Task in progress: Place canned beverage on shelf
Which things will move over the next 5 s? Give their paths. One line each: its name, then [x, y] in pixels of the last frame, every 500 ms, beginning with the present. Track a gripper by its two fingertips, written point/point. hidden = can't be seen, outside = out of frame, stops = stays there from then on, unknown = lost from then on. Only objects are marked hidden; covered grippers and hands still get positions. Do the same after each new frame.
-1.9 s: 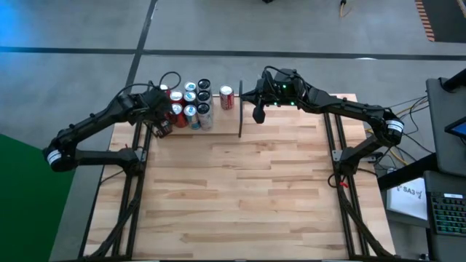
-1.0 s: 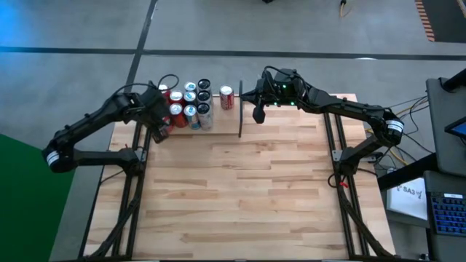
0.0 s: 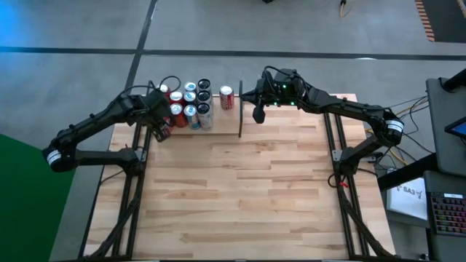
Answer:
robot's left gripper: [162, 123]/[162, 123] [158, 122]/[158, 122] [164, 121]/[164, 121] [174, 103]/[174, 103] [179, 103]/[179, 103] [178, 101]/[178, 101] [181, 101]/[181, 101] [192, 107]/[192, 107] [196, 108]/[196, 108] [197, 108]/[197, 108] [194, 101]/[194, 101]
robot's right gripper: [241, 97]/[241, 97] [241, 97]/[241, 97] [240, 96]/[240, 96] [228, 91]/[228, 91] [222, 89]/[222, 89] stops

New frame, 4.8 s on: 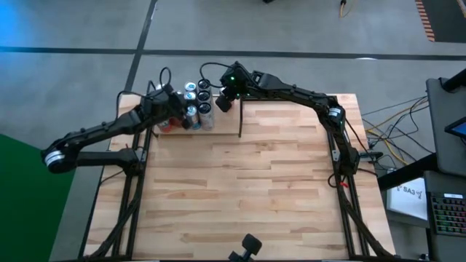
robot's left gripper: [195, 102]/[195, 102] [195, 102]/[195, 102] [196, 100]/[196, 100] [198, 99]/[198, 99] [198, 99]/[198, 99] [193, 94]/[193, 94] [186, 98]/[186, 98] [180, 100]/[180, 100] stops

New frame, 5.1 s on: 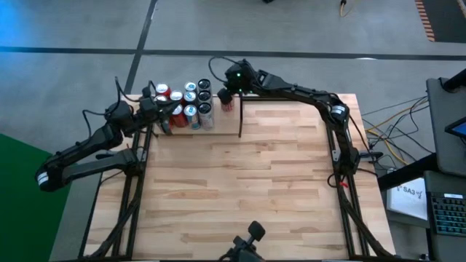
robot's right gripper: [225, 85]/[225, 85] [224, 81]/[224, 81] [224, 88]/[224, 88] [222, 92]/[222, 92] [221, 96]/[221, 96] [222, 94]/[222, 94] [224, 99]/[224, 99] [222, 104]/[222, 104] [221, 100]/[221, 100] [222, 94]/[222, 94] [222, 100]/[222, 100]

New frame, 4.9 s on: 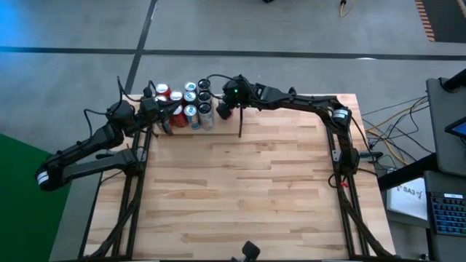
robot's right gripper: [223, 99]/[223, 99] [221, 104]/[221, 104] [221, 103]/[221, 103] [227, 104]/[227, 104] [226, 106]/[226, 106] [224, 106]/[224, 106] [224, 109]/[224, 109] [224, 111]/[224, 111] [223, 112]/[223, 112] [221, 103]/[221, 103] [222, 102]/[222, 101]

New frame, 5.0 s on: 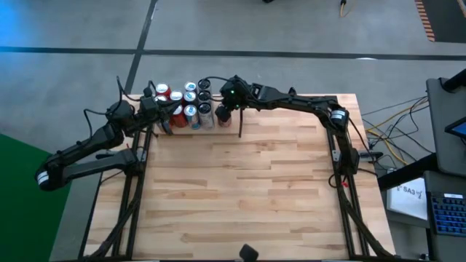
robot's left gripper: [181, 101]/[181, 101] [181, 101]/[181, 101] [181, 101]/[181, 101] [182, 101]/[182, 101] [183, 101]/[183, 101] [184, 101]/[184, 101] [184, 101]/[184, 101] [195, 108]/[195, 108] [198, 113]/[198, 113] stops
robot's right gripper: [222, 102]/[222, 101] [221, 105]/[221, 105] [224, 105]/[224, 105] [231, 111]/[231, 111] [231, 116]/[231, 116] [230, 118]/[230, 118] [228, 117]/[228, 117] [228, 117]/[228, 117] [230, 118]/[230, 118] [228, 117]/[228, 117] [225, 120]/[225, 120]

